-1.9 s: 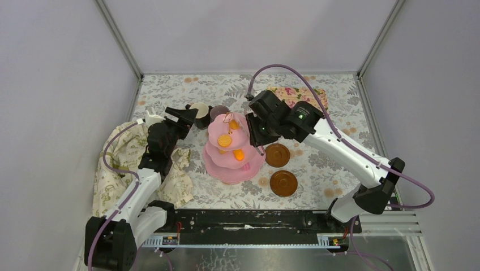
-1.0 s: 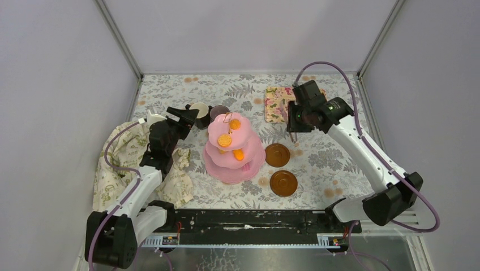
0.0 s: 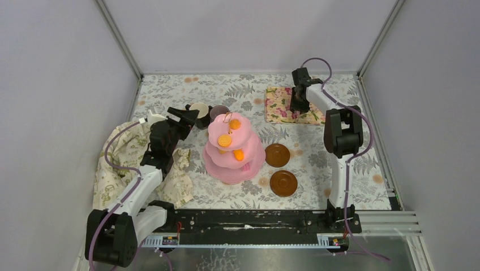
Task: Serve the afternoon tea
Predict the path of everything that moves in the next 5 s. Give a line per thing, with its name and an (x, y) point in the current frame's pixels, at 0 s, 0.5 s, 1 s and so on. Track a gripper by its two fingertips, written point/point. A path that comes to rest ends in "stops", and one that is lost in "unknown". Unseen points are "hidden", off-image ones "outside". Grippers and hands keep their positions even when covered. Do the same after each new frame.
floral tray: (297, 106) (297, 106) (297, 106) (297, 106) (298, 106) (303, 103) (322, 102) (336, 103) (344, 103) stops
pink tongs: (295, 105) (295, 105) (295, 105) (295, 105) (296, 105) (303, 103) (322, 101) (336, 101) (345, 101) stops
robot's right gripper: (294, 112)/(300, 113) (294, 112)/(303, 113) (285, 103)/(294, 103) (263, 106)/(272, 106) (265, 114)/(271, 113) (272, 113)/(273, 113) (292, 108)/(293, 108) (304, 108)/(305, 108) (312, 107)/(313, 107) (313, 107)/(314, 107) (314, 110)/(318, 110)

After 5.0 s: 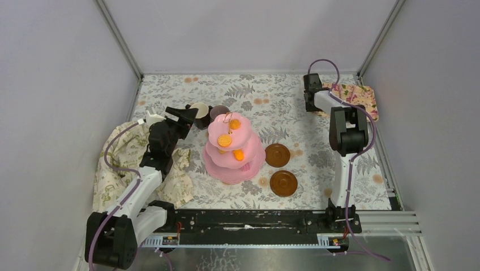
brown wooden saucer: (277, 155) (277, 155) (277, 155) (277, 155) (277, 155) (277, 155) (277, 155) (277, 155) (279, 147) (284, 137) (290, 130)
robot's left gripper: (190, 120)/(195, 108) (186, 123)/(192, 111) (180, 123)/(187, 110) stops
robot's right gripper: (314, 110)/(318, 110) (307, 102)/(310, 101) (293, 100)/(309, 105) (287, 132)/(301, 134) (285, 151)/(297, 151) (283, 155)/(297, 154) (280, 155)/(295, 155) (280, 152)/(292, 153) (284, 147)/(292, 148) (291, 136)/(297, 138) (297, 131)/(303, 134)

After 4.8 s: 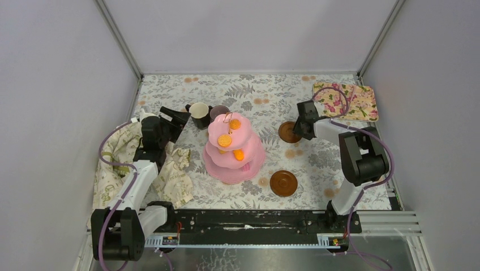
brown wooden saucer: (283, 183) (283, 183) (283, 183) (283, 183) (283, 183) (283, 183) (283, 183) (281, 180) (280, 173) (288, 162) (296, 151)
robot's right gripper: (297, 132)/(304, 135) (294, 127)/(303, 130) (291, 125)/(302, 128) (290, 120)/(304, 124) (289, 150)/(305, 152) (288, 175)/(304, 177) (287, 184)/(303, 187) (287, 180)/(299, 183) (282, 174)/(290, 176) (291, 162)/(298, 164) (302, 151)/(308, 155)

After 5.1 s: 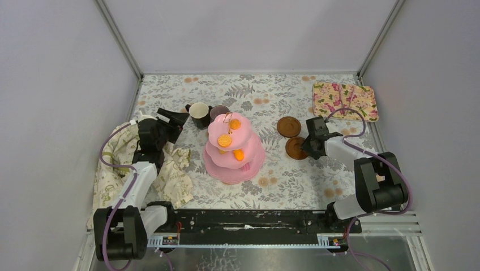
brown wooden saucer: (298, 148) (310, 144) (314, 137) (315, 130) (309, 123) (303, 123) (309, 129) stops
robot's left gripper: (182, 126)/(187, 113) (182, 125)/(187, 112) (182, 125)/(187, 112) (182, 125)/(187, 112) (182, 126)/(187, 113) (182, 126)/(187, 113) (182, 126)/(187, 113) (182, 126)/(187, 113) (187, 116)/(194, 104) (188, 121)/(196, 111) (191, 120)/(197, 113)
robot's right gripper: (305, 150)/(310, 154) (318, 147)/(323, 152) (321, 139)/(326, 144) (321, 133)/(326, 138) (314, 125)/(319, 129) (309, 125)/(315, 129) (316, 131)/(321, 135) (311, 132)/(323, 139) (312, 128)/(324, 137) (310, 121)/(322, 130) (308, 121)/(320, 129)

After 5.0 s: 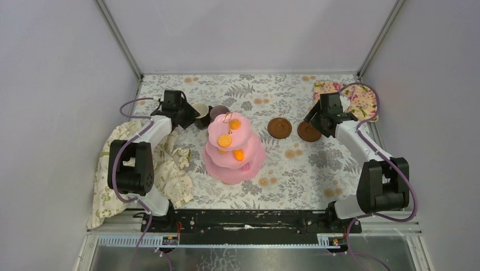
black mug with cream interior: (200, 115) (202, 115) (200, 114) (194, 112) (220, 101) (245, 90) (271, 79) (297, 93) (305, 106) (311, 113) hidden
robot's left gripper: (191, 120)/(197, 114) (193, 119)/(194, 119) (193, 119)/(193, 119) (185, 116)/(185, 116) (175, 101)/(175, 100) (204, 75)/(205, 75) (254, 74)/(255, 74) (282, 85)/(282, 85) (292, 97)/(292, 97) (296, 100)/(296, 100) (301, 107)/(301, 107)
robot's right gripper: (307, 120)/(320, 129) (306, 121)/(318, 129) (304, 121)/(317, 129) (303, 120)/(316, 129) (304, 119)/(317, 128) (310, 113)/(322, 123) (319, 108)/(332, 118) (333, 99)/(347, 110) (328, 105)/(342, 113) (318, 116)/(331, 124) (312, 121)/(323, 126)

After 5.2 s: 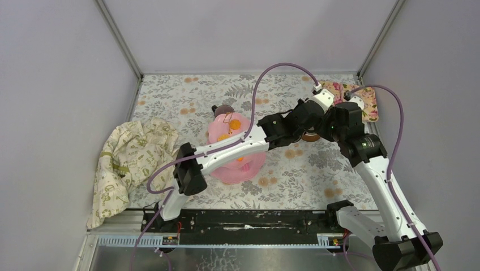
black mug with cream interior: hidden hidden (310, 121) (309, 113) (308, 105) (297, 105) (285, 109) (282, 115) stops
robot's left gripper: (297, 110)/(297, 110) (294, 111)/(295, 111) (282, 90)/(298, 94) (257, 70)/(278, 72) (197, 62)/(216, 56) (187, 73)/(203, 65) (188, 85)/(202, 77) (195, 93)/(208, 86) (199, 98)/(211, 93) (201, 102)/(213, 97) (203, 105)/(214, 100)
robot's right gripper: (316, 125)/(320, 127) (316, 127)/(316, 127) (315, 128)/(315, 128) (315, 115)/(315, 115) (322, 109)/(322, 109) (311, 107)/(311, 107) (295, 110)/(295, 110) (292, 114)/(293, 114) (291, 116)/(291, 116) stops

